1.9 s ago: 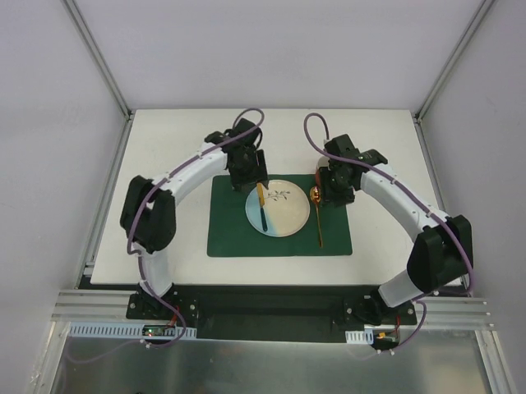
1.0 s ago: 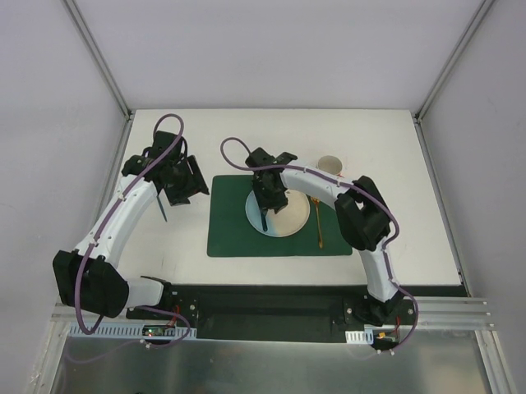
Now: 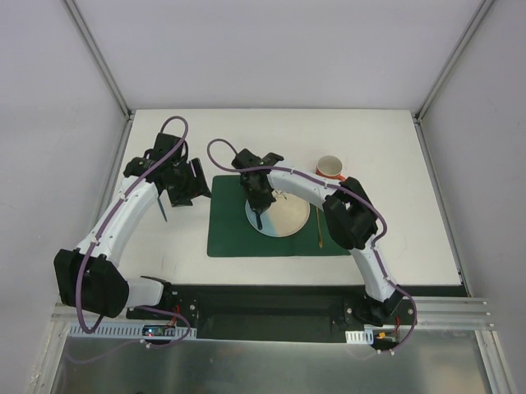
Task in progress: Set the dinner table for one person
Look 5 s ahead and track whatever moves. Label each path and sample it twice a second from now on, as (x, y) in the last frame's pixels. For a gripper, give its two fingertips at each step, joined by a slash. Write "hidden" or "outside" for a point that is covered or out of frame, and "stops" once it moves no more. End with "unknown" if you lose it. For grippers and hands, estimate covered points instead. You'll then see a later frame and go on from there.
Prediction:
gold knife with dark handle: (256, 206) (258, 206) (259, 207) (259, 207) (262, 209) (288, 215) (312, 220) (318, 222) stops
robot's right gripper: (259, 214)/(259, 214) (260, 214)/(262, 213) (260, 215)/(263, 214) (260, 218)/(263, 217) (265, 218)/(266, 218) (300, 220)/(301, 220) (315, 231)/(316, 231) (324, 229)/(325, 229) (323, 232)/(324, 232) (319, 230)/(323, 229) (315, 229)/(330, 228)

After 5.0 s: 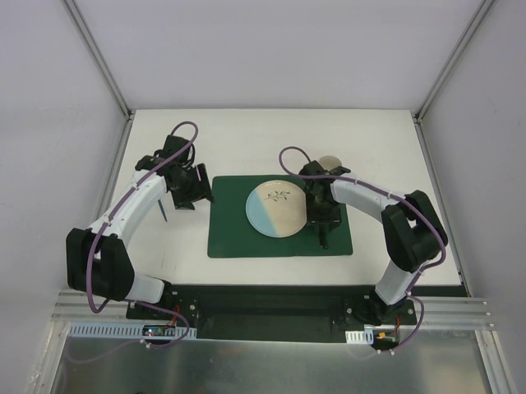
blue fork: (157, 196) (157, 196) (157, 196) (157, 196) (157, 198) (179, 196) (218, 191) (230, 204) (231, 210) stops
robot's left gripper: (194, 206)/(212, 200) (163, 200)/(178, 189) (150, 189)/(164, 178) (150, 195)/(163, 186) (154, 197)/(157, 194) (156, 195)/(157, 195) (215, 180)/(216, 180) (227, 200)/(228, 199) (232, 205)/(233, 205) (228, 207)/(231, 207) (223, 208)/(236, 207)
robot's right gripper: (315, 229)/(329, 229) (308, 212)/(323, 212) (307, 230)/(323, 230) (311, 234)/(326, 233) (314, 235)/(330, 234) (311, 233)/(327, 232) (304, 230)/(319, 229) stops

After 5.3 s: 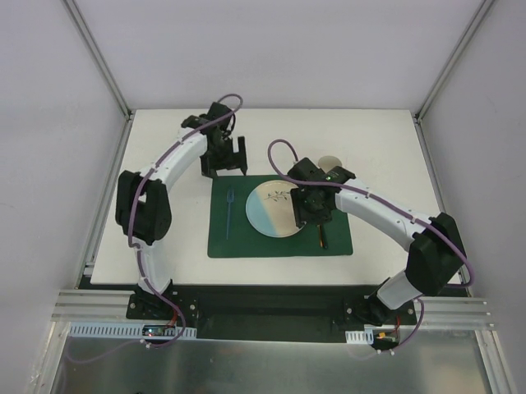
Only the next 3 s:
robot's left gripper: (217, 179)/(243, 175) (164, 179)/(193, 167) (160, 204)/(187, 189) (158, 209)/(183, 192) (148, 218)/(175, 199) (147, 222)/(173, 202) (147, 224)/(174, 204)
robot's right gripper: (300, 225)/(315, 223) (365, 188)/(385, 193) (403, 214)/(424, 226) (399, 213)/(420, 225) (387, 211)/(407, 223) stops

